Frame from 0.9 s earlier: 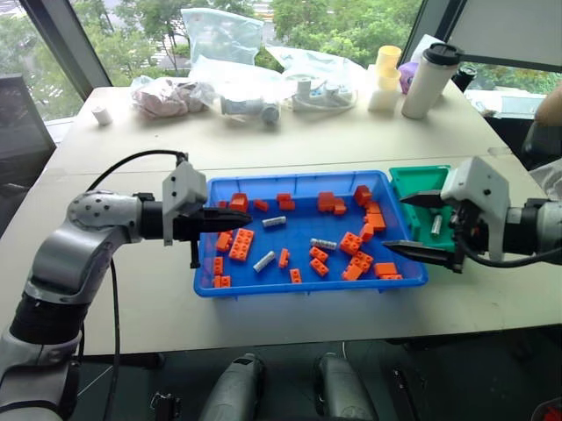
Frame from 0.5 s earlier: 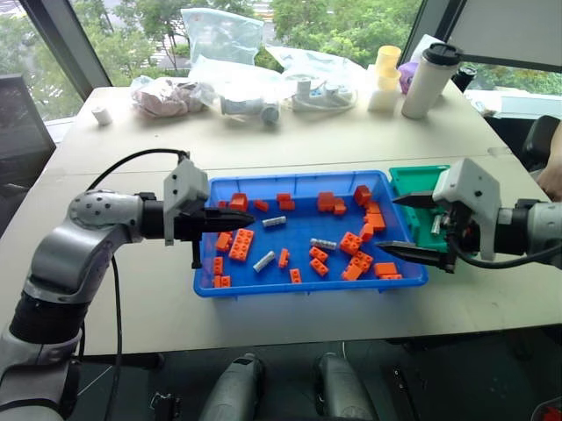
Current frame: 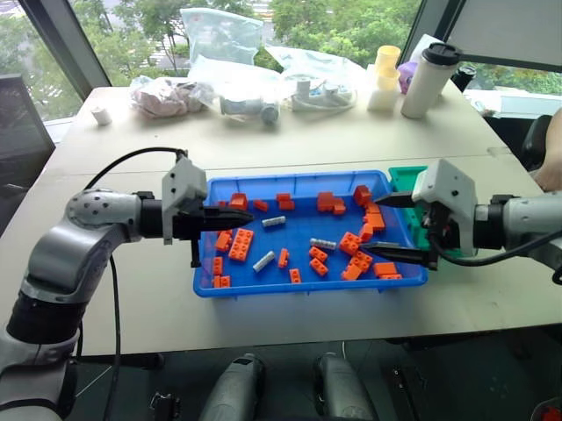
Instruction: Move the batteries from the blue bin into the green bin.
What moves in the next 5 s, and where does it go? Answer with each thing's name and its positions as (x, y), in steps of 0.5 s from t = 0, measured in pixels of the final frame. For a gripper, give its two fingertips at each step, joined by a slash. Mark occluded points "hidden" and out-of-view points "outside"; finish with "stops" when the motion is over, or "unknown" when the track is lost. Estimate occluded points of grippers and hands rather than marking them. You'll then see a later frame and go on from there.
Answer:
silver battery: (264, 261) (261, 261) (258, 262) (255, 259) (375, 170) (415, 215) hidden hidden hidden hidden hidden
silver battery: (274, 221) (270, 221) hidden hidden (270, 221) (268, 221) (269, 221) (267, 222) (333, 166) (408, 220) hidden
silver battery: hidden hidden (429, 221) (429, 221) (433, 222) (433, 222) hidden (436, 226) (442, 229) (437, 227) hidden
left gripper: (252, 218)/(249, 215) (248, 213)/(244, 210) (245, 218)/(241, 214) (241, 218)/(238, 214) (252, 217)/(249, 213) (258, 215)/(255, 211) (249, 211)/(246, 208) (242, 211)/(239, 208) (245, 211)/(241, 207) (254, 213)/(251, 209) (259, 213)/(255, 209)
right gripper: (359, 247)/(374, 202) (287, 261)/(285, 218) (264, 280)/(254, 241) (256, 263)/(253, 254) (371, 175)/(374, 165) (416, 200)/(438, 178) (291, 224)/(306, 194) (261, 230)/(269, 213) (328, 171)/(333, 161) (404, 209)/(423, 186) (359, 238)/(380, 207)

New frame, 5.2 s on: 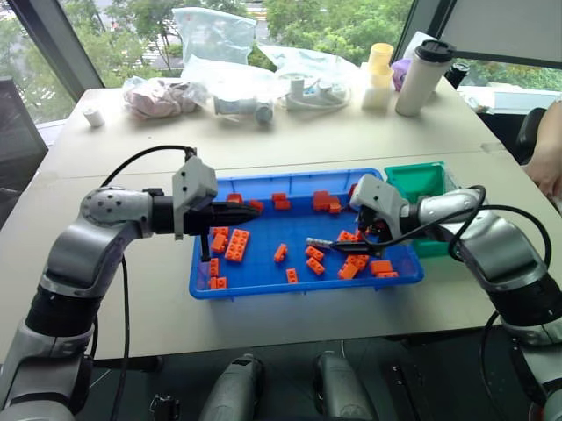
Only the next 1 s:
silver battery: (319, 243) (318, 243) (333, 179)
right gripper: (328, 246)/(349, 213) (318, 252)/(325, 228) (329, 183)/(335, 175)

